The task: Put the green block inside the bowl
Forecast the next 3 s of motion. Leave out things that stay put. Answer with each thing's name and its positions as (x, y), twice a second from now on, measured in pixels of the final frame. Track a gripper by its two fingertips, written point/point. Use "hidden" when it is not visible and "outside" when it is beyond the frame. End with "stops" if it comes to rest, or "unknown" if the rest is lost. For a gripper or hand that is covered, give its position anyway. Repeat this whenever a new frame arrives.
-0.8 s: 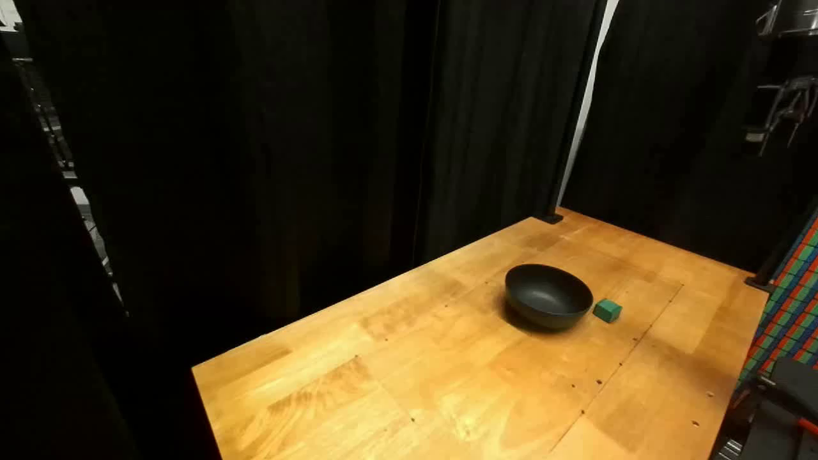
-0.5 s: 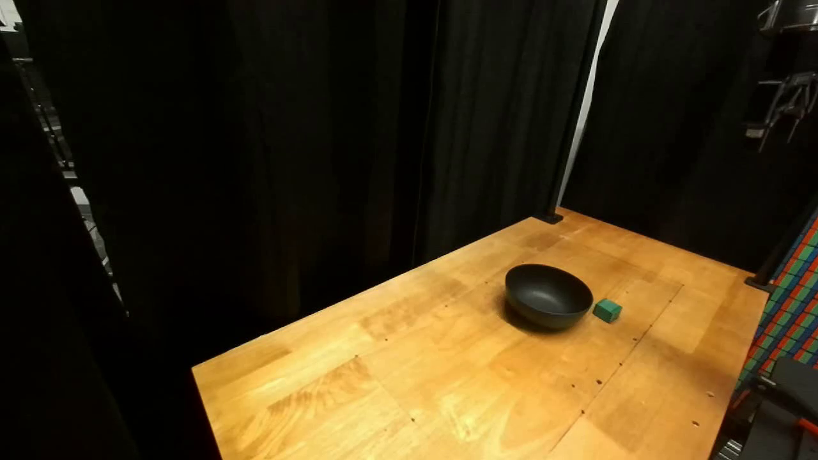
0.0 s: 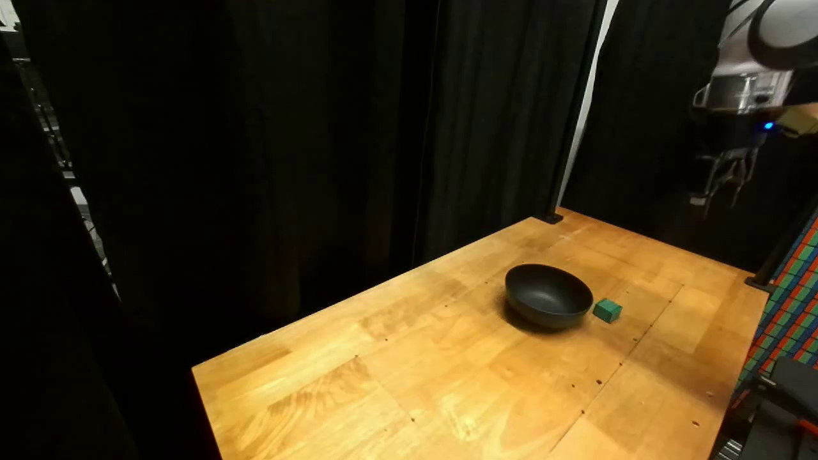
green block: (607, 310) (607, 310) (607, 310) (607, 310) (607, 309) (609, 282) (583, 278)
gripper: (725, 207)/(700, 218) (660, 274)/(634, 285) (635, 302)/(609, 315) (617, 304)/(600, 313) (613, 303)/(600, 308) (616, 278)/(603, 283) (591, 264)/(576, 266)

